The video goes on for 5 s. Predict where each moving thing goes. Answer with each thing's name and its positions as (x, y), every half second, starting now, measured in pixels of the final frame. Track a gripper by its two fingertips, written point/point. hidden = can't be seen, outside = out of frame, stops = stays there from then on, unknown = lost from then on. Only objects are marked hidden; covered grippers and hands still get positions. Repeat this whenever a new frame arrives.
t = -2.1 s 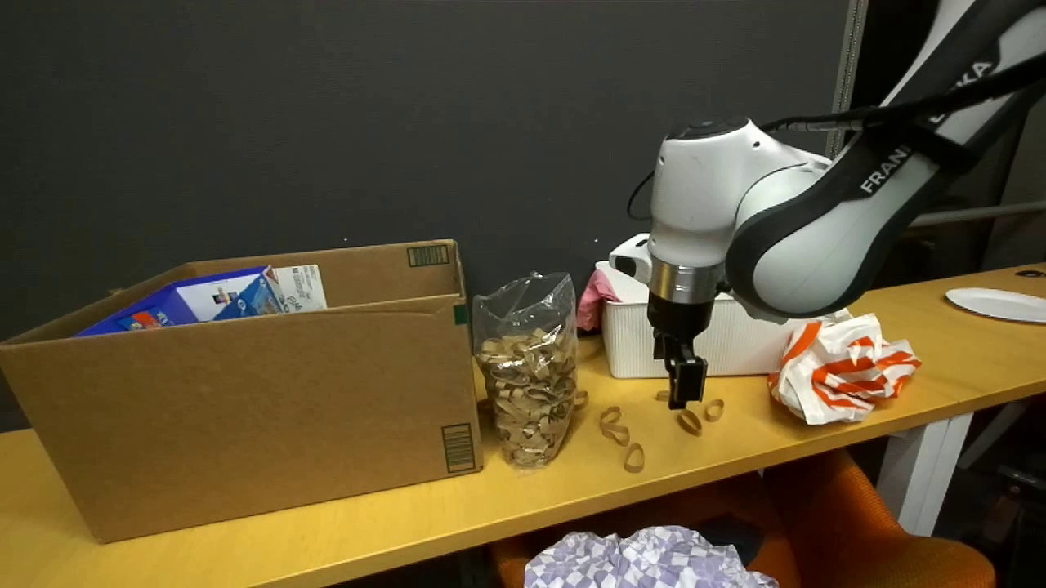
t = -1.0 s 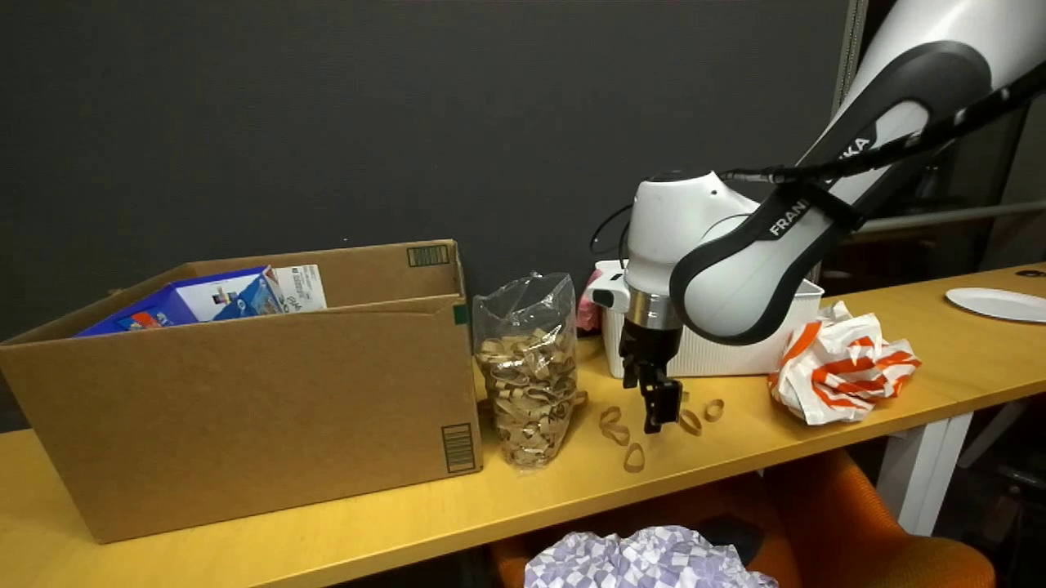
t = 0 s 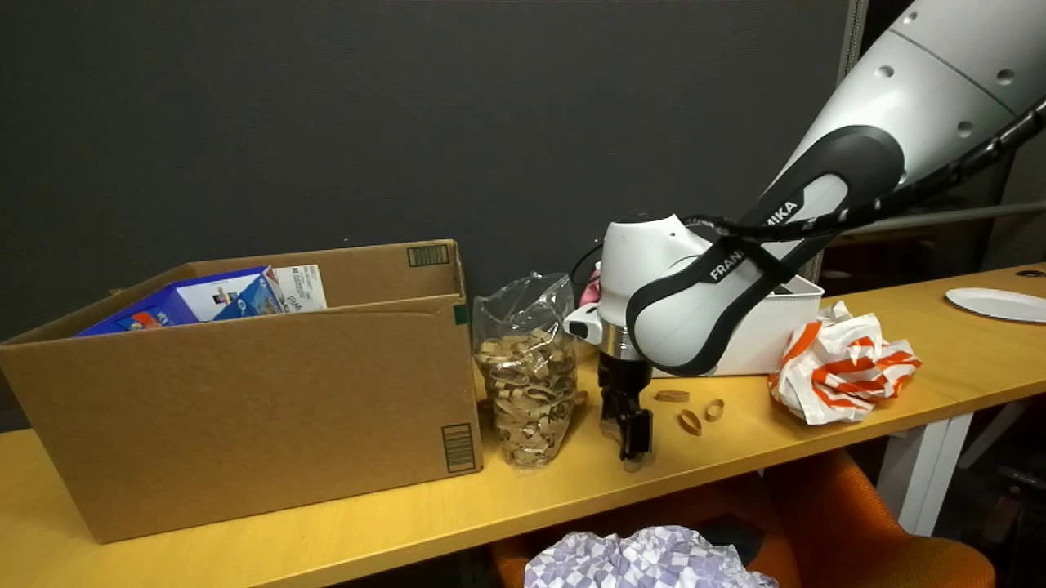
tan rubber band: (610, 416) (610, 419) (611, 426) (613, 428) (620, 435) (634, 449) (634, 449) (633, 431) (631, 407) (615, 353) (567, 263)
tan rubber band: (616, 434) (616, 434) (618, 431) (616, 433) (621, 440) (636, 456) (636, 457) (638, 440) (640, 417) (623, 361) (574, 275)
tan rubber band: (634, 457) (628, 449) (615, 446) (633, 452) stops
gripper: (609, 418)/(627, 458) (611, 424)/(621, 448) (615, 429)/(616, 431) (617, 431)/(618, 432) (623, 436)/(623, 438) (636, 446)/(641, 464) (637, 453)/(640, 463) (638, 448)/(638, 450) (639, 413)/(639, 415) (624, 353)/(624, 355) (571, 263)/(570, 264)

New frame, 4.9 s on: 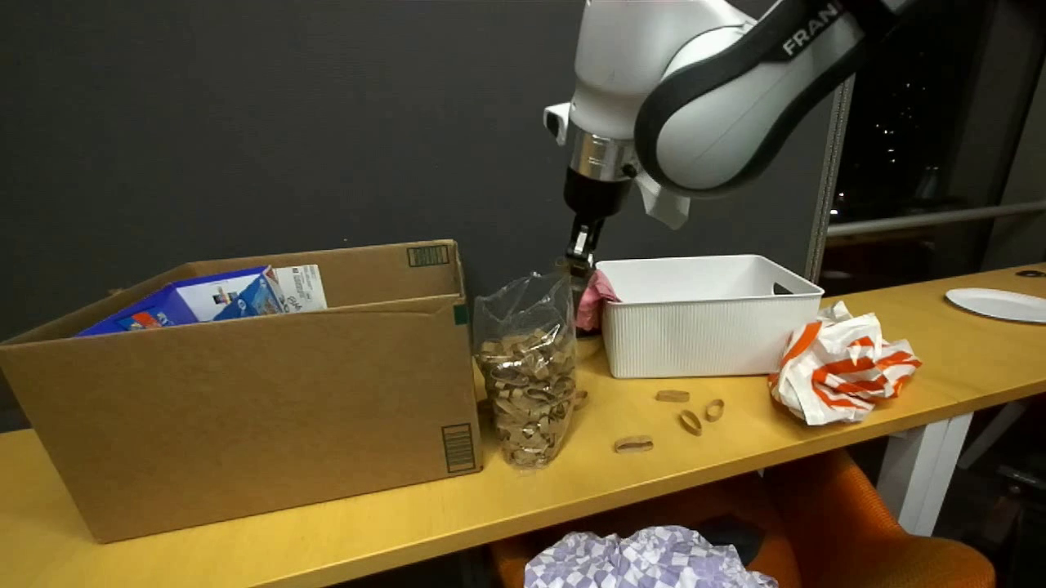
tan rubber band: (574, 266) (533, 254) (529, 289) (526, 338) stops
tan rubber band: (580, 278) (542, 265) (529, 295) (515, 333) stops
gripper: (578, 270)/(578, 271) (541, 253)/(540, 255) (543, 266)/(536, 280) (558, 247)/(537, 283) (671, 240)/(642, 278) (753, 300)/(719, 326) (747, 361)/(710, 384) (727, 381)/(692, 403) (708, 395)/(672, 416) (715, 402)/(677, 420) (721, 410)/(693, 422)

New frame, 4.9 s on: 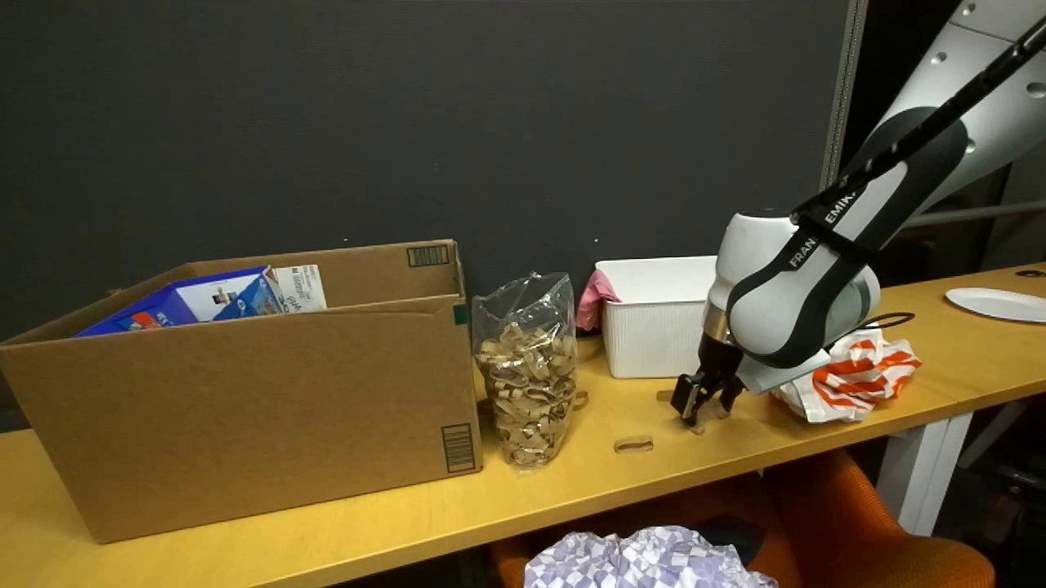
tan rubber band: (691, 421) (690, 420) (685, 421) (674, 423) (673, 423) (675, 423) (669, 424) (644, 426) (641, 448) stops
tan rubber band: (717, 410) (711, 413) (698, 416) (687, 418) (685, 417) (682, 419) (673, 423) (650, 425) (647, 443) stops
gripper: (722, 410)/(688, 425) (713, 412)/(701, 417) (693, 417)/(688, 419) (683, 412)/(668, 419) (694, 404)/(660, 421) (682, 416)/(666, 424) (669, 419)/(668, 419) (643, 413)/(642, 414) (640, 433)/(633, 437) (659, 423)/(630, 443) (662, 431)/(630, 454)

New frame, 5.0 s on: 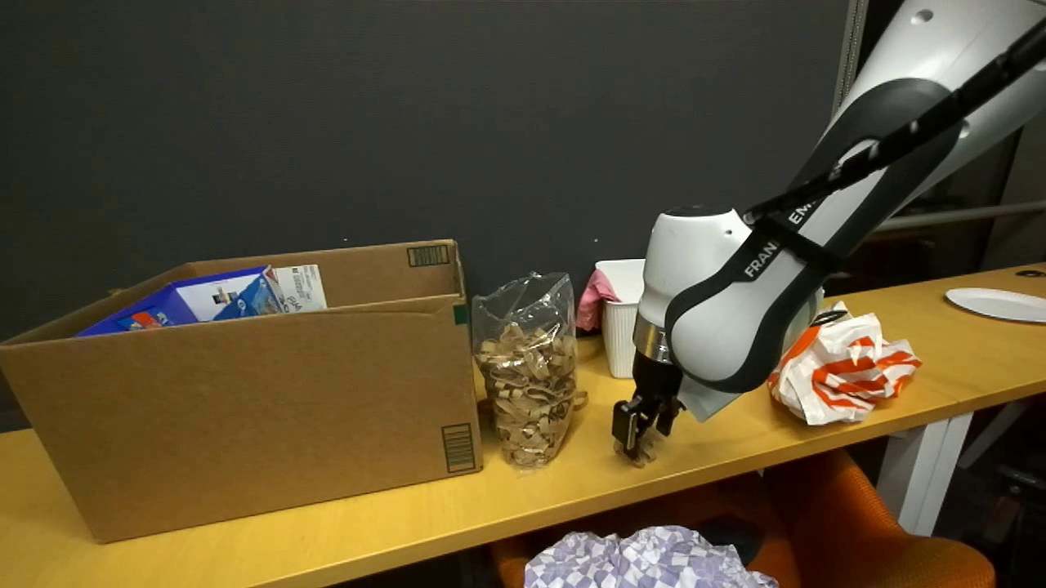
tan rubber band: (633, 444) (634, 445) (630, 437) (620, 379) (600, 311) (572, 271) (537, 272) (514, 278) (517, 292) (518, 317) (515, 338)
tan rubber band: (639, 452) (641, 449) (634, 437) (621, 377) (602, 310) (573, 270) (537, 271) (514, 276) (517, 291) (515, 316) (508, 340)
tan rubber band: (647, 446) (647, 445) (641, 434) (629, 374) (609, 306) (578, 266) (544, 267) (522, 273) (523, 287) (526, 314) (529, 340)
gripper: (662, 431)/(630, 454) (647, 441)/(637, 448) (637, 436)/(637, 436) (627, 374)/(626, 374) (607, 290)/(606, 291) (574, 259)/(573, 260) (541, 272)/(540, 273) (516, 255)/(515, 256) (530, 273)/(526, 277) (544, 264)/(519, 289) (553, 227)/(512, 261)

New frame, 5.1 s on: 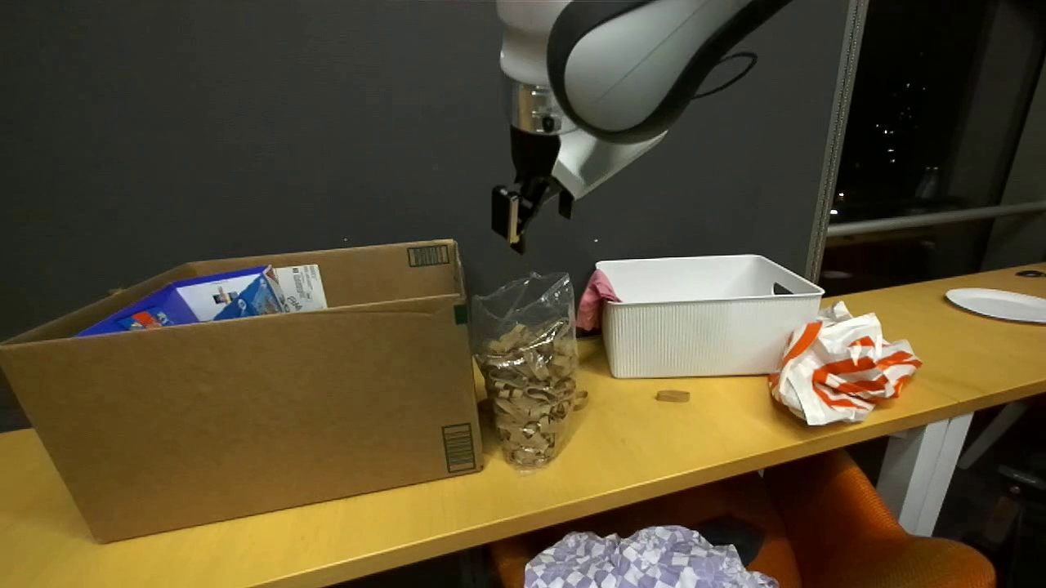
tan rubber band: (672, 395) (672, 395) (672, 395) (672, 395) (672, 395) (672, 395) (672, 395) (673, 397) (668, 394) (638, 361) (619, 358)
gripper: (563, 215)/(520, 247) (653, 208)/(607, 237) (749, 273)/(709, 298) (737, 341)/(703, 368) (702, 356)/(670, 382) (691, 373)/(660, 400) (694, 382)/(665, 408) (679, 390)/(667, 401) (668, 391)/(667, 392) (637, 360)/(636, 361) (617, 355)/(616, 355)

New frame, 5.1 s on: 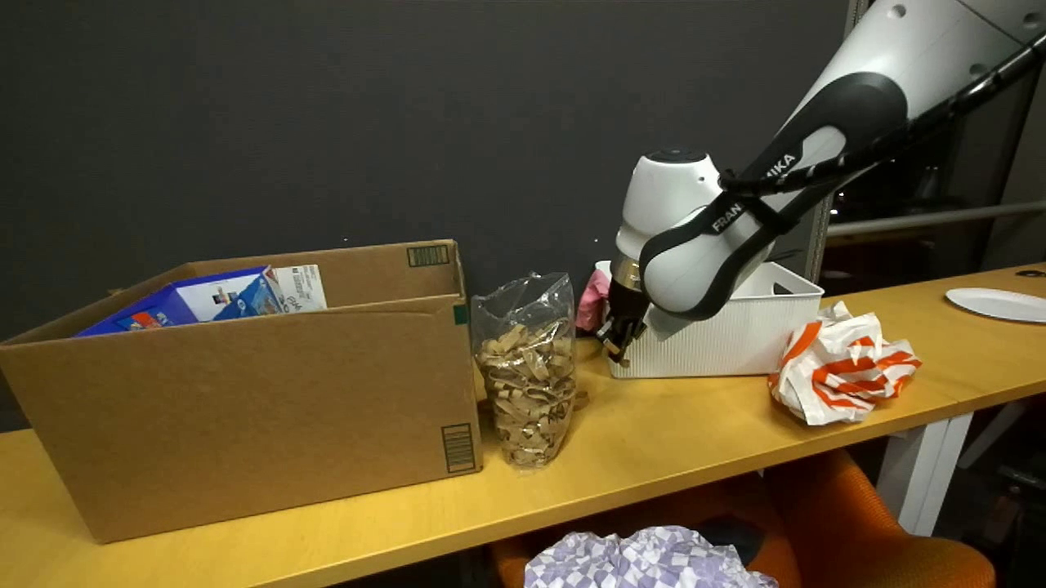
tan rubber band: (616, 358) (601, 374) (593, 391) (593, 395) (593, 395) (590, 395) (584, 381) (580, 345) (564, 294) (545, 259) (563, 261)
tan rubber band: (577, 400) (577, 400) (577, 400) (577, 400) (577, 400) (575, 400) (569, 385) (560, 347) (540, 295) (515, 260) (536, 264)
gripper: (616, 357)/(615, 358) (601, 374)/(600, 375) (593, 384)/(588, 388) (601, 379)/(579, 398) (601, 378)/(572, 404) (589, 388)/(575, 401) (583, 389)/(583, 390) (578, 351)/(577, 352) (552, 288)/(551, 288) (526, 246)/(525, 246) (549, 249)/(548, 250)

